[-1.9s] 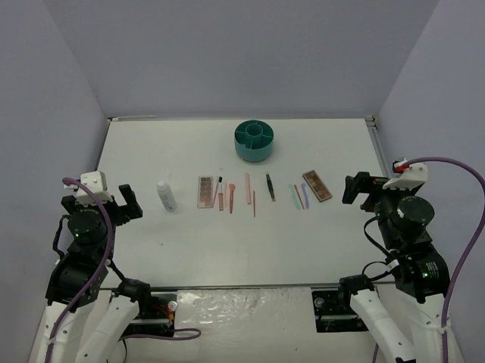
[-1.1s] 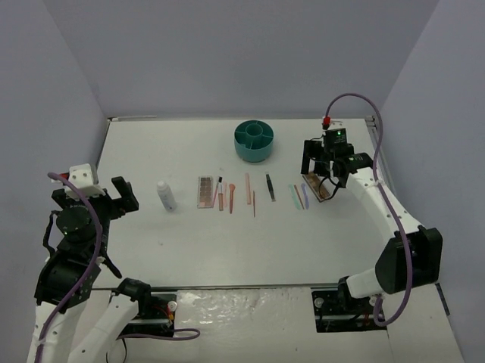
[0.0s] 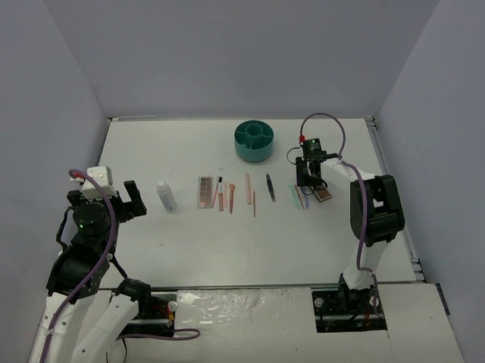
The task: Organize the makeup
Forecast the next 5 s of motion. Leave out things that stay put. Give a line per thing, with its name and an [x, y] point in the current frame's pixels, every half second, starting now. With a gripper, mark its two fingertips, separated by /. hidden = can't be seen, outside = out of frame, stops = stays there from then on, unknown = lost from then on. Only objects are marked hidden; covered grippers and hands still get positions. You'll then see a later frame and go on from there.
purple eyebrow razor: [305, 196] [304, 195] [300, 169] [288, 146] [274, 123] [270, 116] [267, 121] [264, 126] hidden hidden hidden
robot's right gripper: [301, 185]/[308, 185] [302, 187]/[306, 187] [300, 165]/[303, 164] [287, 116]/[290, 115] [273, 112]/[276, 111] [267, 104]/[270, 103] [265, 111]/[268, 110] [260, 114]/[269, 110] [275, 128]/[286, 125] [286, 171]/[299, 170] [287, 186]/[298, 185]

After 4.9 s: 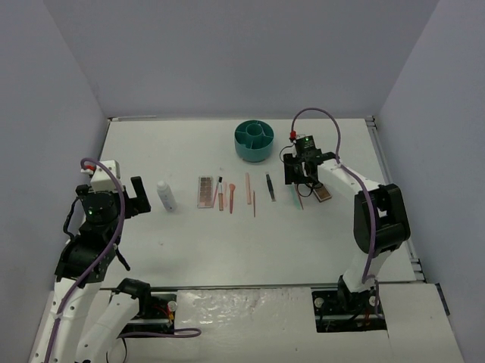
mint green eyebrow razor: [295, 197] [295, 197] [295, 197] [295, 197] [295, 197] [288, 178] [275, 138] [268, 115] [266, 118] [266, 124] [264, 129]
robot's right gripper: [287, 182]/[298, 182] [288, 192]/[299, 191] [286, 188]/[295, 187] [287, 192]/[295, 191] [290, 191]/[293, 190] [282, 179]/[285, 178] [269, 118]/[272, 117] [265, 110]/[267, 109] [264, 114]/[266, 112] [264, 119]/[267, 118] [261, 121]/[270, 117]

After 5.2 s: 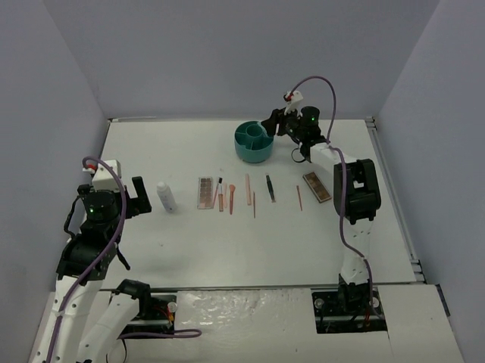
pink eyebrow razor: [225, 194] [225, 194] [225, 194] [225, 194] [225, 194] [225, 194] [225, 194] [225, 193] [226, 183] [255, 170] [260, 175]
robot's left gripper: [109, 195]/[143, 190] [127, 186]/[159, 183] [197, 180]/[224, 183] [223, 192]/[231, 192] [226, 197]/[231, 197] [223, 197]/[229, 197] [223, 196]/[229, 196] [226, 195]/[227, 195] [226, 182]/[228, 182] [252, 179]/[253, 180] [259, 180]/[261, 181]
robot's right gripper: [263, 122]/[273, 117] [286, 127]/[310, 124] [299, 165]/[326, 167] [301, 170]/[328, 172] [301, 170]/[328, 173] [301, 170]/[328, 173] [301, 170]/[328, 173] [299, 172]/[325, 173] [280, 164]/[302, 161] [263, 162]/[280, 160] [260, 164]/[273, 162]

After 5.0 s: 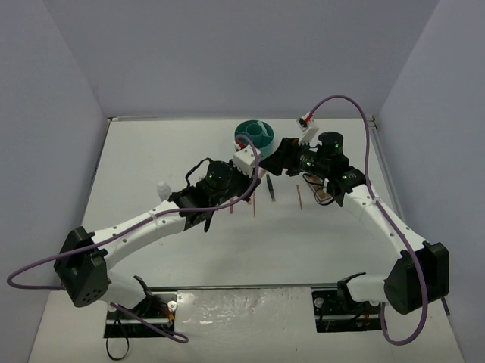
pink eyebrow razor: [260, 175] [262, 174] [264, 172] [272, 149] [275, 122] [271, 120] [268, 126] stops
robot's left gripper: [260, 180]/[261, 181] [263, 178]/[264, 179] [260, 177]/[266, 181] [220, 169]/[246, 177] [139, 161]/[175, 159] [104, 181]/[140, 175] [110, 186]/[144, 180] [114, 185]/[148, 179] [119, 184]/[152, 179] stops
robot's right gripper: [260, 164]/[272, 162] [263, 164]/[268, 163] [265, 163]/[267, 163] [274, 138]/[276, 138] [274, 109]/[275, 109] [266, 109]/[268, 108] [258, 122]/[269, 116] [278, 126]/[293, 122] [294, 180]/[310, 179] [294, 194]/[303, 194] [296, 191]/[299, 191]

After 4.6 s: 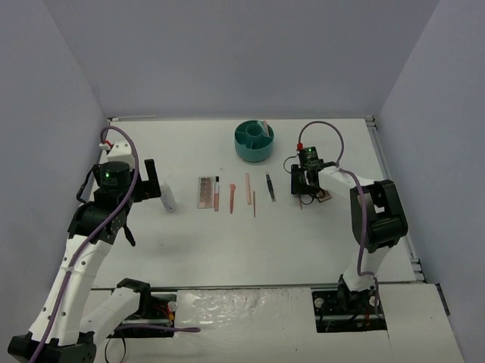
thin pink makeup brush: [299, 197] [299, 197] [289, 157] [278, 135] [272, 130] [267, 131] [264, 133] hidden hidden hidden hidden
robot's right gripper: [294, 193]/[302, 193] [297, 191]/[299, 191] [289, 165]/[291, 165] [284, 118]/[285, 119] [274, 123]/[276, 124] [269, 126]/[271, 126] [266, 128]/[268, 128] [262, 127]/[269, 129] [265, 136]/[275, 138] [255, 180]/[265, 179] [252, 196]/[260, 195]

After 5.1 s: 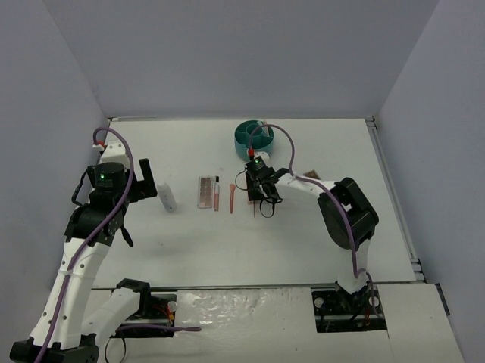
thin pink makeup brush: [254, 203] [255, 203] [265, 165] [273, 134] [272, 132] [267, 133] [264, 135] hidden hidden hidden hidden
robot's right gripper: [252, 197]/[259, 196] [254, 199]/[256, 198] [253, 183]/[255, 183] [275, 130]/[277, 130] [274, 127]/[276, 128] [268, 128]/[270, 128] [264, 128]/[269, 131] [262, 133]/[273, 137] [237, 166]/[251, 165] [232, 191]/[243, 189] [230, 194]/[239, 192]

